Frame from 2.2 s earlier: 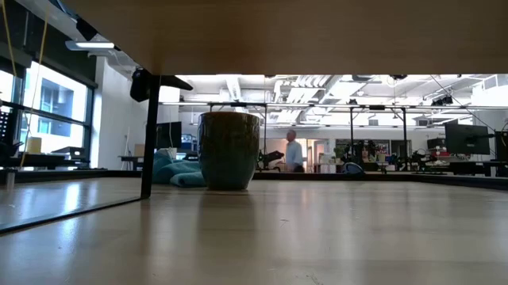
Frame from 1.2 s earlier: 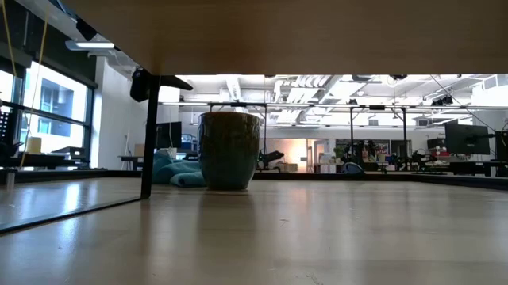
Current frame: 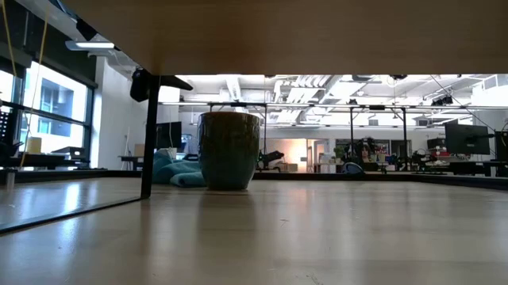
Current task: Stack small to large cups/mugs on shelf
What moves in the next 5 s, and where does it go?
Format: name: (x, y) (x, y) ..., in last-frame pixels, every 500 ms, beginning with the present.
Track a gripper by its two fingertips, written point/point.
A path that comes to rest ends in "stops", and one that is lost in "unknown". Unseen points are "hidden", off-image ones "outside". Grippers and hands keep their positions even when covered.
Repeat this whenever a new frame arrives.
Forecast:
black robot gripper: (193, 89)/(191, 89) (193, 89)/(191, 89) (193, 89)/(191, 89) (193, 89)/(191, 89) (193, 89)/(191, 89) (193, 88)/(192, 89) (194, 88)/(192, 89) (194, 88)/(192, 89) (195, 89)/(192, 91) (200, 93)/(194, 103) (204, 98)/(196, 114)

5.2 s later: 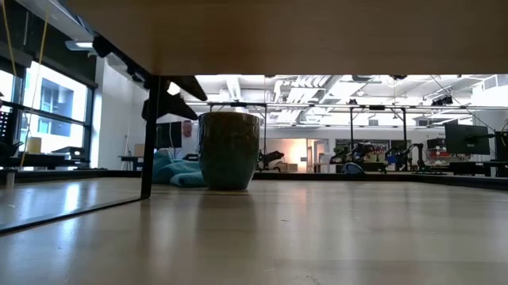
black robot gripper: (206, 100)/(197, 119) (215, 95)/(208, 103) (223, 100)/(214, 103) (230, 114)/(213, 119) (233, 121)/(215, 125) (237, 129)/(217, 131) (240, 131)/(219, 135) (237, 133)/(214, 138) (226, 134)/(212, 137) (216, 136)/(209, 136) (207, 136)/(202, 136)

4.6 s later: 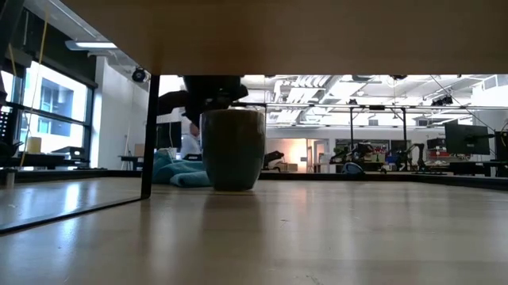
green and brown ceramic mug: (233, 149) (230, 148) (234, 146) (240, 145) (244, 144) (241, 146) (237, 147) stops
black robot gripper: (214, 136)/(209, 136) (206, 136)/(200, 135) (201, 140)/(196, 139) (203, 139)/(198, 139) (203, 137)/(199, 138) (200, 134)/(196, 134) (197, 131)/(193, 131) (206, 116)/(200, 117) (216, 99)/(210, 101) (232, 84)/(225, 88) (249, 86)/(241, 90)

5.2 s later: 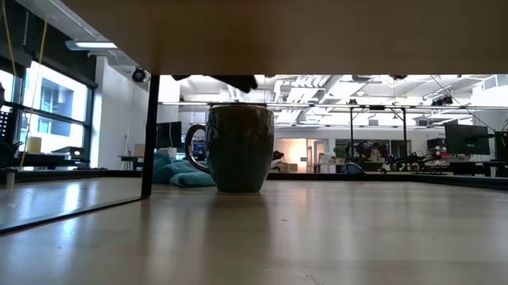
black robot gripper: (256, 88)/(248, 92) (262, 84)/(254, 88) (268, 80)/(261, 84) (264, 81)/(258, 84) (244, 89)/(240, 90) (251, 101)/(247, 102) (252, 111)/(247, 111) (248, 119)/(243, 119) (244, 125)/(238, 124) (239, 127)/(233, 127) (233, 130)/(228, 129)

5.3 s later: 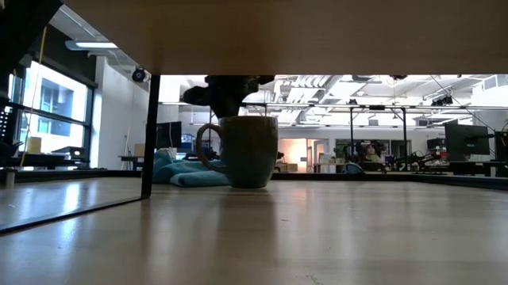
green and brown ceramic mug: (244, 151) (246, 150) (248, 150) (248, 150) (248, 150) (247, 150) (244, 150) (242, 149) (240, 148) (237, 146) (236, 145)
black robot gripper: (230, 131)/(225, 131) (233, 130)/(224, 129) (241, 129)/(224, 128) (239, 129)/(231, 128) (252, 125)/(247, 125) (258, 129)/(252, 130) (252, 131)/(248, 131) (246, 133)/(243, 132) (239, 132)/(235, 131) (231, 131)/(227, 130) (225, 131)/(221, 130)

